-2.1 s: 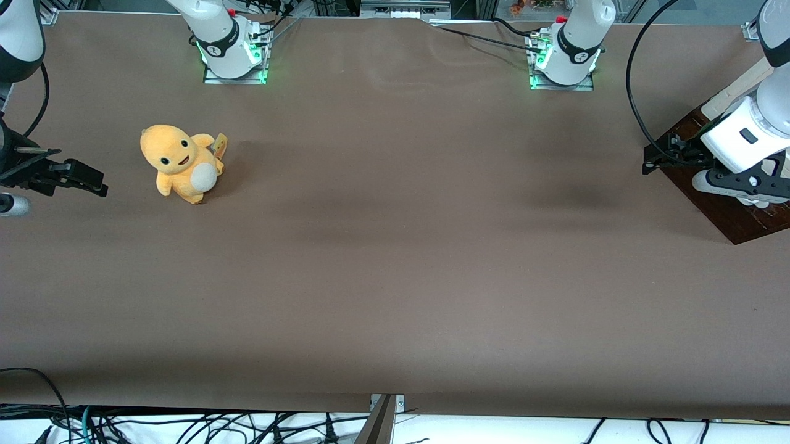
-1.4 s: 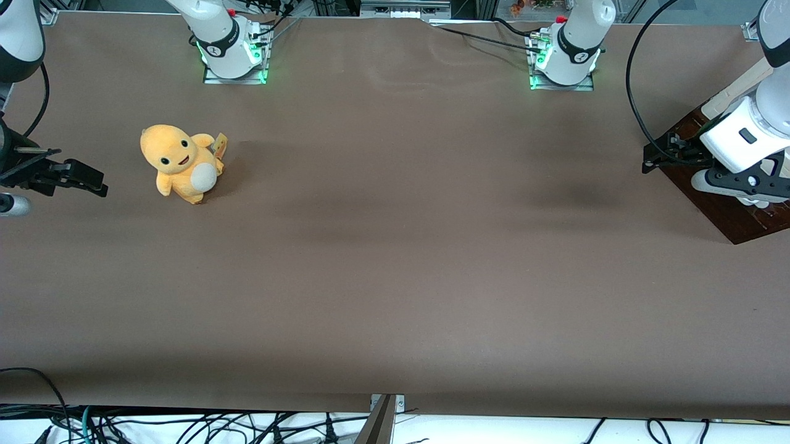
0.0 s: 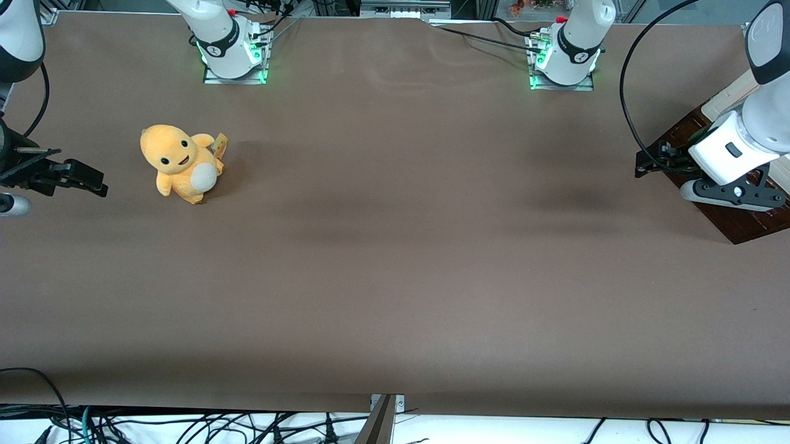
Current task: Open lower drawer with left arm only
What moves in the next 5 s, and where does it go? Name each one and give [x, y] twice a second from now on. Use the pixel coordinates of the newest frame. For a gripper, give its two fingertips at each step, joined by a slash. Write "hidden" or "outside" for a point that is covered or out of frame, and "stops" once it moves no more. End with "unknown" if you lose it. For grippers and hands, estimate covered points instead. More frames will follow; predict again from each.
gripper: [638, 173]/[685, 180] [659, 177]/[711, 178] [658, 183]/[707, 169] [650, 177]/[685, 158] [691, 185]/[726, 165] [691, 186]/[720, 170] [714, 182]/[739, 170] [717, 183]/[741, 172] [723, 176]/[737, 170] [723, 175]/[730, 172] [720, 177]/[726, 174]

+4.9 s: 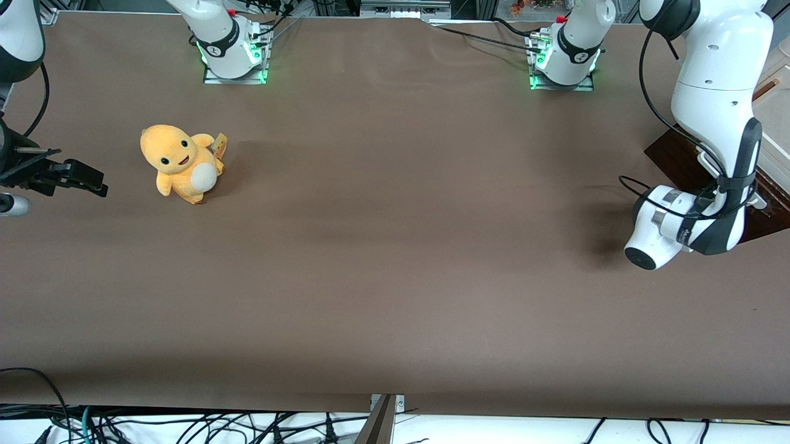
wooden lower drawer with white handle: [765, 159] [752, 168] [746, 172] [741, 176] [735, 180] stops
gripper: [722, 176]/[728, 173] [709, 185]/[715, 182] [704, 192]/[710, 189] [698, 195]/[704, 192] [694, 199]/[701, 196] [687, 200]/[707, 191] [681, 207]/[714, 194] [665, 212]/[708, 201] [613, 208]/[658, 202] [622, 200]/[667, 200] [627, 190]/[675, 194]

